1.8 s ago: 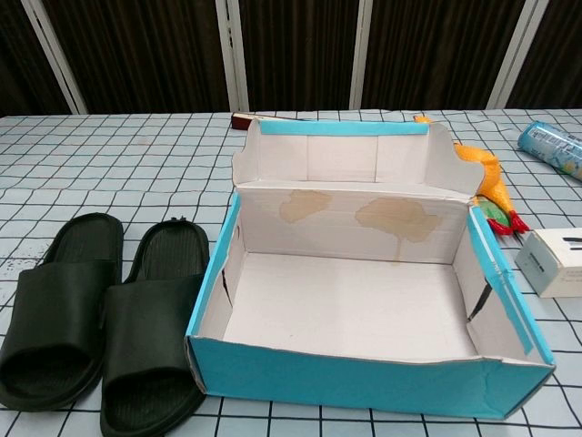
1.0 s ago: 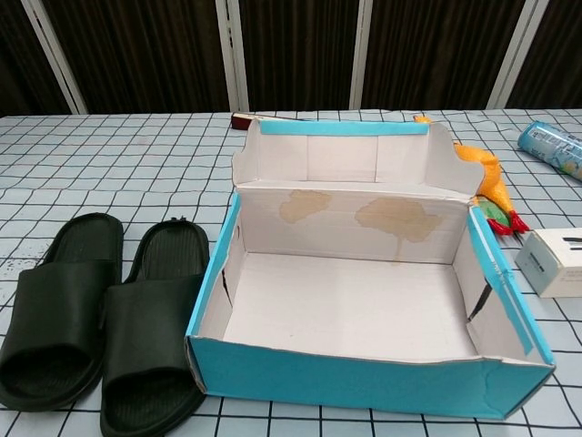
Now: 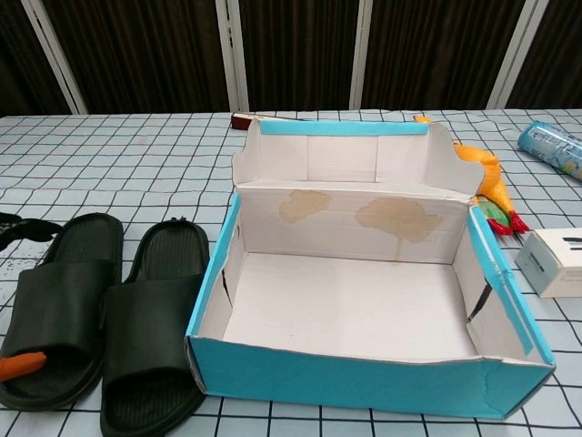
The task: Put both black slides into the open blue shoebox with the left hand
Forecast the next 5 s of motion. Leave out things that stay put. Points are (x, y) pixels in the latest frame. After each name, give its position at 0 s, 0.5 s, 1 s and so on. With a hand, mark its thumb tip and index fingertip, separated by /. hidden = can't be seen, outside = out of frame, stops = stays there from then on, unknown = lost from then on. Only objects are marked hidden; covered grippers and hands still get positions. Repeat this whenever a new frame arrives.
black slide sandal: (64, 310) (64, 310) (64, 310) (64, 310) (64, 308) (65, 305) (65, 305) (64, 305) (62, 305) (59, 302) (44, 280)
five-fingered robot hand: (45, 359)/(62, 229) (39, 374)/(35, 239) (50, 360)/(35, 231) (49, 351)/(30, 228) (54, 351)/(36, 232) (59, 349)/(42, 233) (65, 346)/(54, 246) (68, 347)/(56, 255) (61, 346)/(52, 258) (47, 344)/(47, 255) (18, 326)/(36, 229)

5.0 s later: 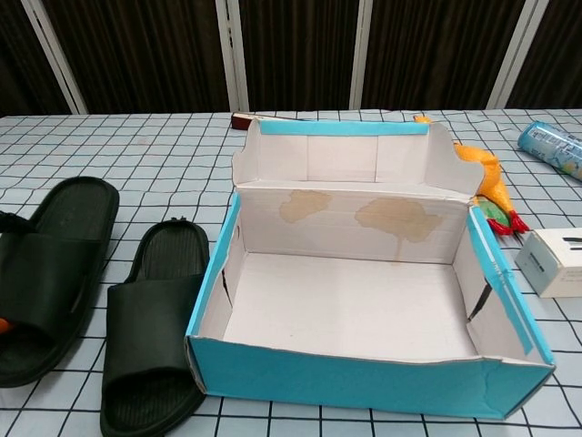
black slide sandal: (44, 280) (25, 150) (201, 100) (308, 133) (339, 183) (345, 196) (353, 195) (361, 200) (362, 215) (349, 227) (341, 240)
five-fingered robot hand: (18, 326)/(36, 229) (0, 191)/(13, 93) (135, 134)/(222, 67) (234, 151)/(340, 135) (272, 194)/(363, 207) (286, 210)/(366, 228) (299, 215)/(373, 236) (305, 225)/(376, 245) (302, 240)/(379, 259) (292, 250)/(368, 269) (286, 255)/(365, 273)

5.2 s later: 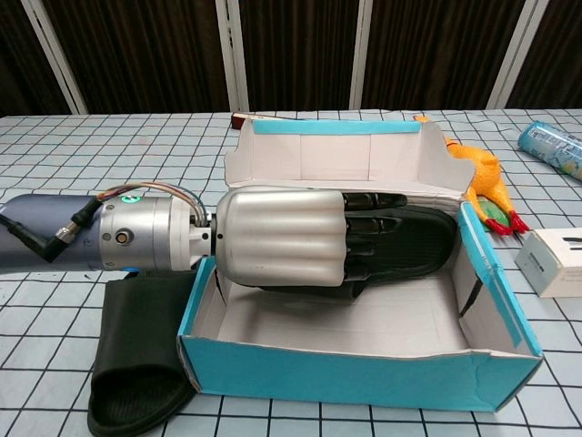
black slide sandal: (340, 246) (346, 242) (346, 234) (348, 235) (347, 235) (346, 237) (346, 239) (350, 236) (356, 231) (357, 233) (357, 236)
open blue shoebox: (354, 270) (356, 270) (357, 265) (359, 263) (360, 263) (360, 263) (360, 263) (361, 263) (367, 262) stops
five-fingered robot hand: (286, 255)/(366, 273) (291, 254)/(371, 274) (295, 247)/(370, 267) (297, 248)/(372, 268) (295, 245)/(381, 262) (294, 249)/(395, 267) (293, 252)/(403, 270) (294, 248)/(393, 264) (298, 240)/(392, 256) (294, 245)/(385, 265) (288, 251)/(380, 276)

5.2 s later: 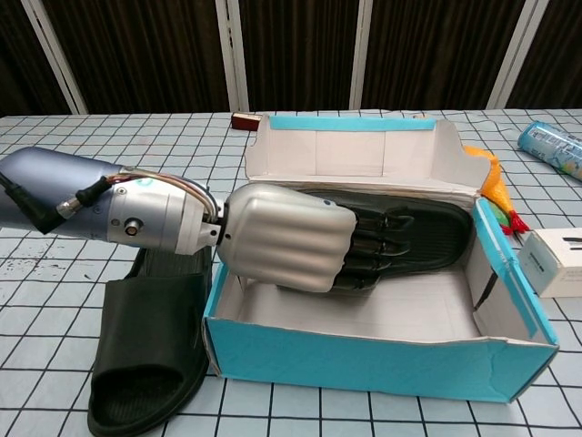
five-fingered robot hand: (286, 253)/(377, 280) (285, 244)/(379, 271) (279, 236)/(375, 258) (277, 229)/(374, 246) (285, 222)/(387, 237) (280, 192)/(400, 194) (202, 170)/(328, 91) (121, 229)/(214, 111) (60, 302)/(119, 166) (72, 346)/(125, 213) (105, 376)/(159, 237)

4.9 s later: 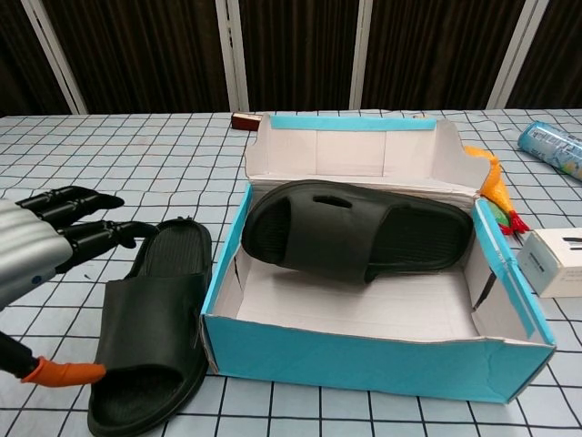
black slide sandal: (152, 328) (152, 328) (152, 328) (152, 328) (151, 326) (144, 315) (113, 285) (109, 204) (219, 144) (329, 180) (350, 220)
five-fingered robot hand: (105, 371)/(158, 231) (108, 385)/(162, 250) (109, 391)/(163, 260) (107, 386)/(163, 260) (106, 379)/(163, 261) (88, 356)/(150, 267) (48, 323)/(119, 239) (28, 244)/(108, 160) (109, 181)/(206, 117) (205, 206)/(322, 188) (238, 245)/(368, 252)

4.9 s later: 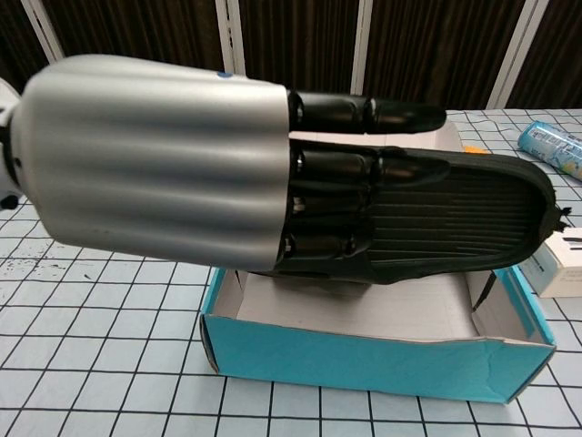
black slide sandal: (355, 230) hidden (356, 232) (357, 235) (355, 238) (348, 239) (338, 238) (327, 238) (318, 239) stops
black slide sandal: (350, 211) (347, 253) (349, 260) (354, 276) (350, 287) (341, 293) (332, 291) (330, 285) stops
open blue shoebox: (372, 261) (371, 261) (370, 262) (370, 264) (366, 265) (358, 266) (346, 263) (337, 260) stops
five-fingered robot hand: (236, 237)/(368, 244) (244, 277)/(366, 284) (255, 287)/(369, 294) (258, 307)/(366, 321) (252, 322)/(355, 341) (248, 327)/(347, 346) (244, 327)/(346, 344) (251, 326)/(370, 321) (276, 307)/(415, 252) (307, 266)/(438, 168) (325, 251)/(428, 126)

